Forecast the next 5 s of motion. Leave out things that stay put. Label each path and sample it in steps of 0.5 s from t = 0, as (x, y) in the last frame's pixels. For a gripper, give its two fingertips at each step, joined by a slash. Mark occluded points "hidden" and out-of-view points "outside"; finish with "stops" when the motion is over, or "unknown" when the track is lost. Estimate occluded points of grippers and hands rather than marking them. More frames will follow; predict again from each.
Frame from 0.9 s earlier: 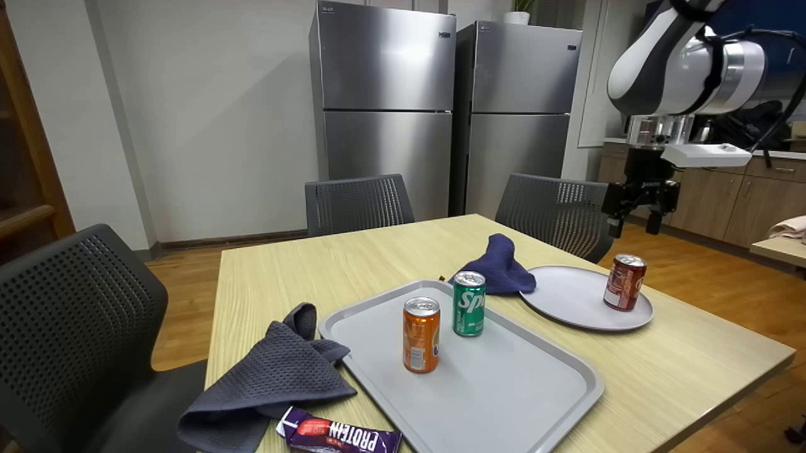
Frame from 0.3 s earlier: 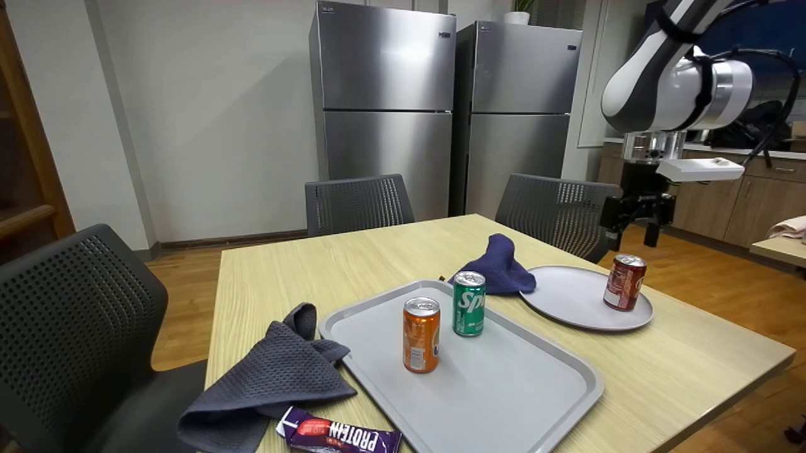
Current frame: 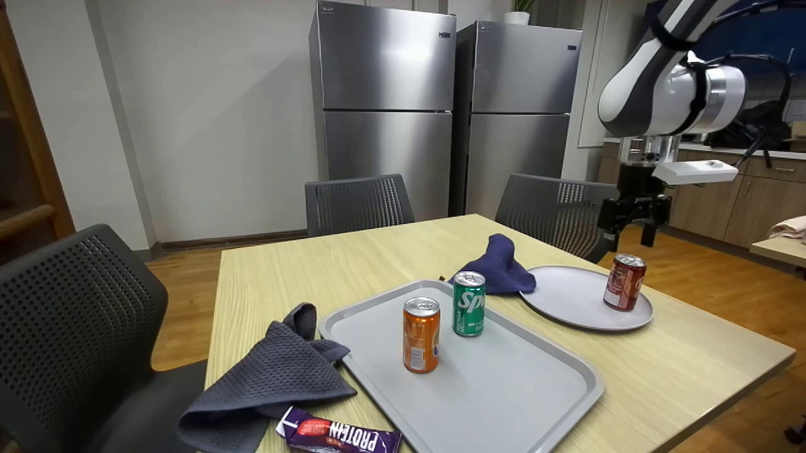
dark red Dr Pepper can: (623, 282) (623, 282) (623, 282) (623, 282) (624, 282) (625, 282) (624, 279) (621, 274) (618, 269) (608, 274) (595, 281)
gripper: (645, 245)/(614, 252) (644, 246)/(615, 254) (643, 251)/(615, 260) (644, 260)/(616, 270) (645, 266)/(618, 276) (645, 269)/(620, 279) (641, 275)/(623, 282) (637, 274)/(620, 281) (631, 264)/(614, 271) (630, 262)/(613, 269) (613, 270)/(594, 278)

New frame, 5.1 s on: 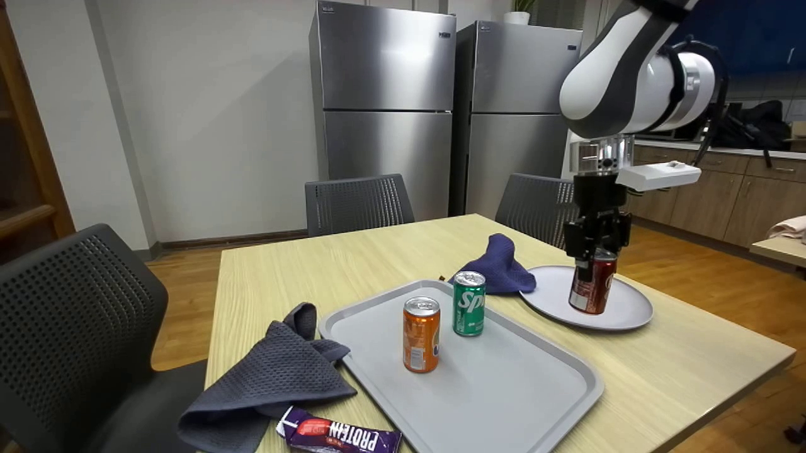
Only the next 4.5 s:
dark red Dr Pepper can: (592, 283) (574, 298) (560, 316) (549, 329) (537, 342) (530, 354) stops
gripper: (608, 273)/(588, 281) (591, 286)/(567, 295) (580, 304)/(552, 312) (569, 315)/(538, 323) (557, 331)/(524, 339) (552, 342)/(517, 349) (560, 337)/(508, 347) (567, 321)/(514, 330) (577, 289)/(523, 296) (597, 259)/(546, 263)

